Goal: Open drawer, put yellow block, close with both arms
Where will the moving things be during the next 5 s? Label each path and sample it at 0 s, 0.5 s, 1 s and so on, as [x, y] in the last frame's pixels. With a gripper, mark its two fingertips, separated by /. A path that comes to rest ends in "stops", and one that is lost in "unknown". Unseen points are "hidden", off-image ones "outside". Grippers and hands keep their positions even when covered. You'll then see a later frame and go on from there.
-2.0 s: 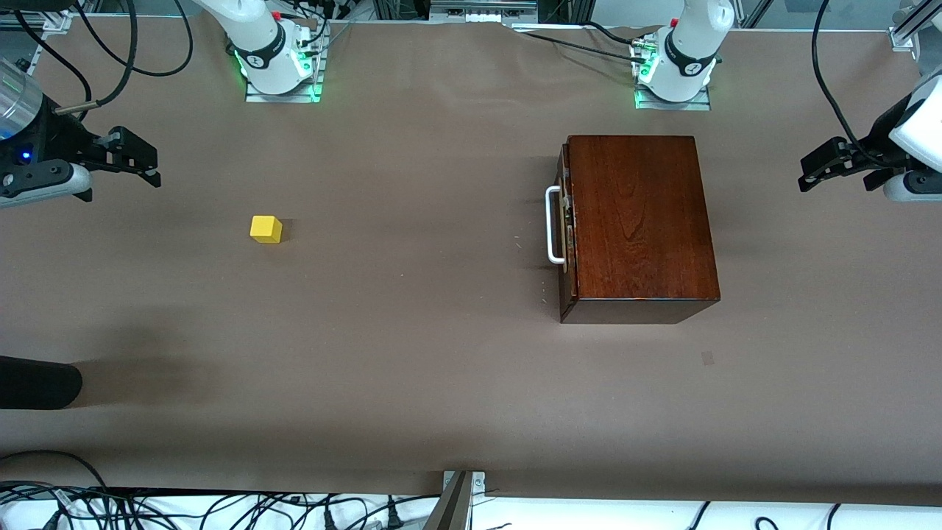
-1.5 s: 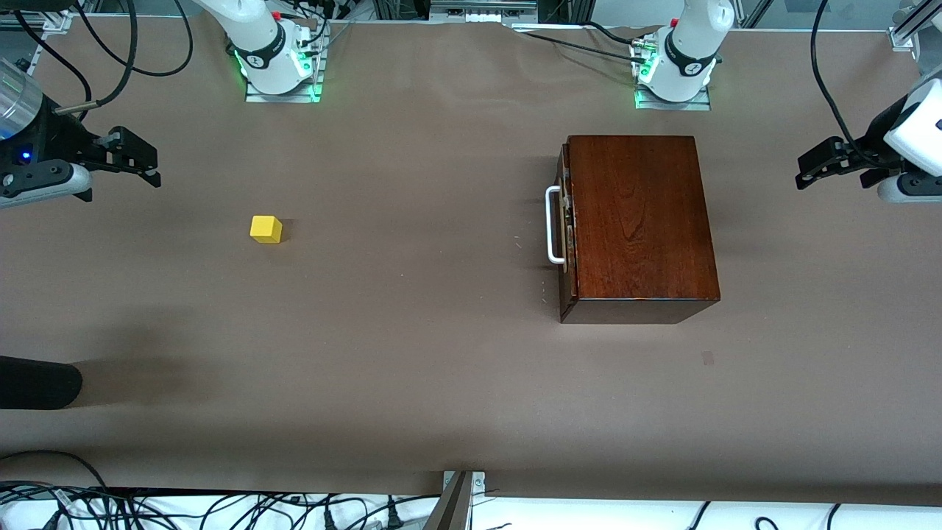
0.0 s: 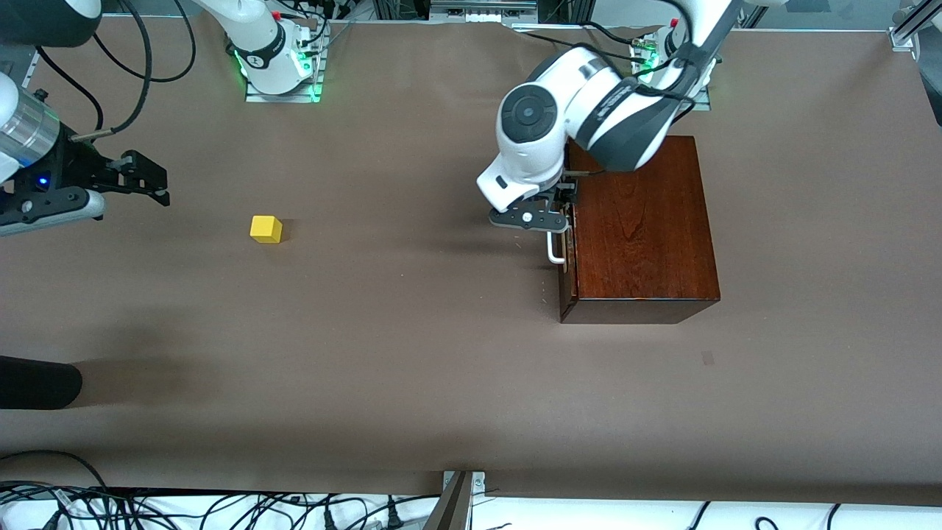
yellow block: [265, 228] [265, 228] [265, 228] [265, 228] [265, 228] [265, 228] [265, 229] [265, 231] [266, 236] [280, 241] [346, 228]
wooden drawer with white handle: [626, 225] [626, 225] [626, 225] [607, 225] [592, 225] [582, 225] stops
robot's left gripper: [513, 197]/[558, 202] [511, 208]/[553, 212] [514, 222]/[554, 224] [497, 228]/[537, 229] [474, 223]/[513, 228] [461, 223]/[500, 228] [464, 219]/[504, 223] [478, 208]/[520, 209] [587, 204]/[645, 205] [743, 222]/[807, 227] [805, 199]/[870, 198]
robot's right gripper: [104, 214]/[165, 201] [107, 217]/[167, 204] [121, 210]/[179, 196] [146, 219]/[199, 209] [164, 223]/[214, 215] [210, 231]/[253, 227] [233, 229]/[272, 226] [244, 230]/[280, 228] [254, 232]/[276, 231] [269, 250]/[292, 245] [321, 235]/[347, 223]

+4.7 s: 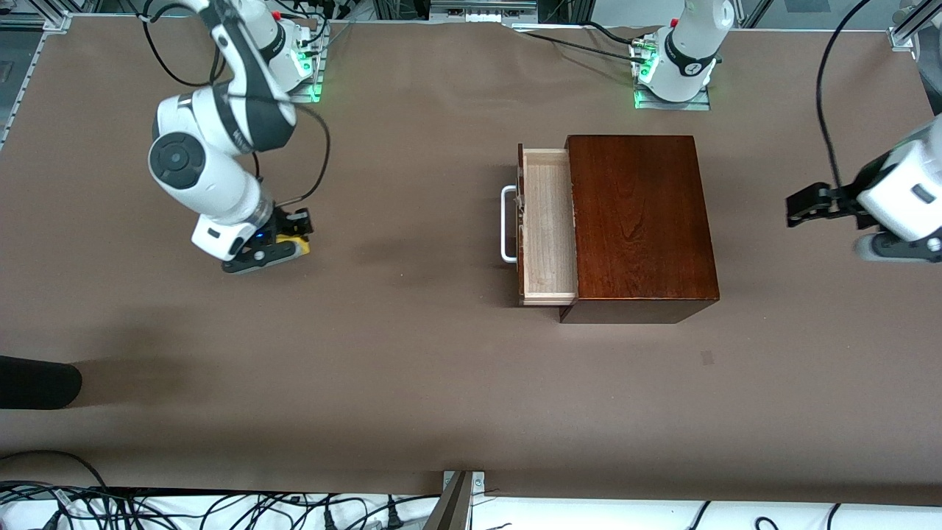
yellow block: [293, 241] [399, 215] [493, 188] [546, 177] [546, 188] [542, 197] [540, 202] hidden hidden hidden hidden
robot's left gripper: [791, 218]/[856, 220] [798, 182]/[860, 181] [793, 177]/[853, 176] [793, 178]/[853, 178] [790, 178]/[850, 178] [789, 178]/[849, 178] [788, 177]/[848, 177] [771, 171]/[831, 174] [650, 147]/[699, 170] [543, 144]/[577, 179] [476, 186]/[490, 229]
robot's right gripper: [279, 246]/[304, 239] [377, 220]/[400, 205] [497, 193]/[511, 172] [541, 191]/[546, 170] [546, 200]/[545, 179] [542, 210]/[537, 182] [539, 218]/[533, 183] [538, 214]/[536, 174] [373, 277]/[403, 229] [189, 259]/[245, 214] [128, 207]/[187, 182]

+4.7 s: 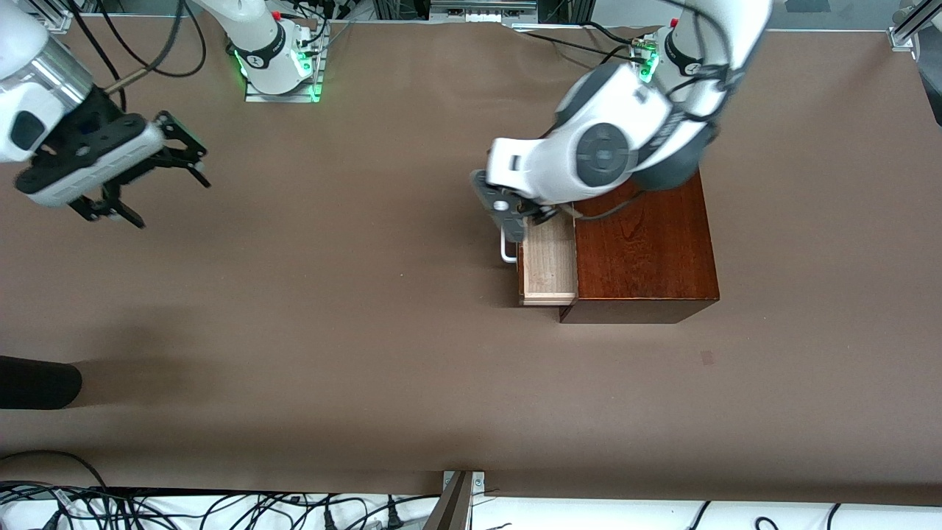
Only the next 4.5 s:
wooden drawer with white handle: [581, 225] [592, 225] [603, 225] [618, 225] [629, 225] stops
robot's left gripper: [497, 167]/[522, 207] [483, 198]/[486, 239] [500, 205]/[496, 243] [540, 208]/[539, 248] [547, 212]/[548, 252] [522, 191]/[527, 233] [605, 196]/[630, 241] [701, 247]/[742, 290] [761, 255]/[820, 276] [800, 209]/[860, 202]
robot's right gripper: [144, 223]/[204, 187] [132, 211]/[188, 193] [114, 214]/[172, 199] [112, 214]/[171, 199] [118, 210]/[175, 199] [114, 207]/[171, 197] stops

